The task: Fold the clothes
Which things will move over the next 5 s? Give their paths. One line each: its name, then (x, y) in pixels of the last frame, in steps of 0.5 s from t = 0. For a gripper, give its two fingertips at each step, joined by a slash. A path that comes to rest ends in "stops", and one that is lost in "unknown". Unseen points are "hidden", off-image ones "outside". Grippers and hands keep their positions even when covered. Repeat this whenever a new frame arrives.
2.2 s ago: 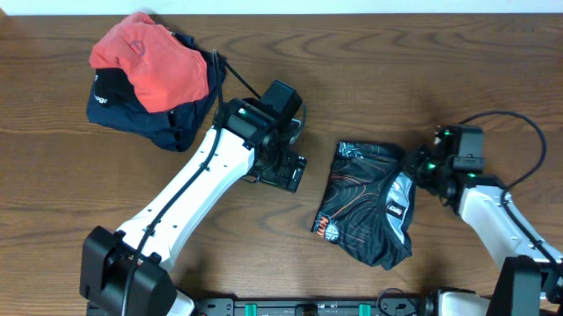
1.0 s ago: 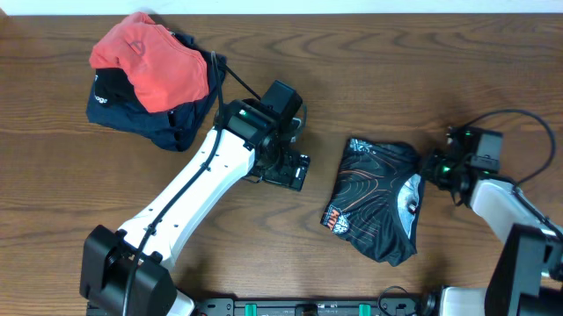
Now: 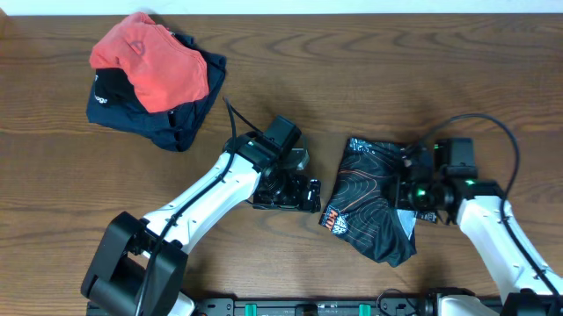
black patterned jersey: (375, 198) (363, 177) (351, 156) (352, 156) (358, 167) (366, 178) (375, 189) (371, 188) (365, 183) (358, 179) (359, 177)
robot's left gripper: (283, 206)/(320, 210) (287, 209)/(322, 212) (284, 207)/(320, 210) (283, 202)/(320, 206) (280, 203)/(317, 207) (290, 182)/(328, 180) (328, 184)/(361, 180) (356, 210)/(367, 209) (336, 189)/(336, 189) (324, 190)/(342, 188) (318, 201)/(351, 192)
robot's right gripper: (386, 193)/(386, 193) (365, 177)/(365, 177) (354, 150)/(354, 150) (372, 131)/(374, 131) (390, 162)/(390, 162) (411, 197)/(411, 197) (411, 197)/(411, 197) (412, 198)/(412, 198) (409, 198)/(409, 198) (378, 178)/(378, 178) (370, 183)/(370, 183)

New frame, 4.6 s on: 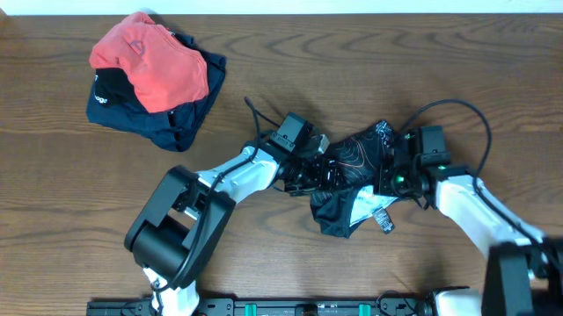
black patterned jersey: (357, 178) (359, 176) (358, 176) (345, 178) (266, 134) (188, 90) (139, 63) stops
robot's left gripper: (319, 192)/(346, 189) (328, 200)/(360, 191) (334, 194)/(343, 192) (324, 182)/(325, 182) (248, 35)/(249, 36) (127, 40)/(128, 40) (127, 111)/(153, 92) (116, 152)/(164, 140) (133, 178)/(186, 175) stops
robot's right gripper: (375, 183)/(375, 183) (370, 183)/(370, 183) (370, 184)/(370, 184) (382, 189)/(382, 189) (393, 174)/(393, 174) (390, 179)/(390, 179) (390, 178)/(390, 178) (392, 165)/(392, 165) (373, 150)/(414, 137) (377, 157)/(418, 149) (406, 173)/(463, 150)

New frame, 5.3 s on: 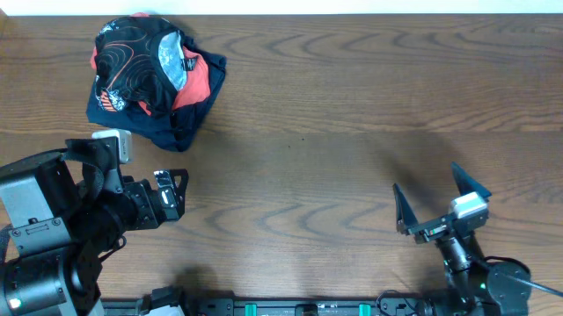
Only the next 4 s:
robot's left gripper: (133, 178)/(185, 174) (133, 178)/(185, 174) (133, 178)/(185, 174) (139, 178)/(191, 177) (131, 166)/(193, 180) (146, 178)/(203, 191) (171, 176)/(219, 189) (178, 176)/(223, 187) (178, 175)/(223, 187)
robot's right gripper: (397, 185)/(449, 164) (383, 188)/(429, 170) stops

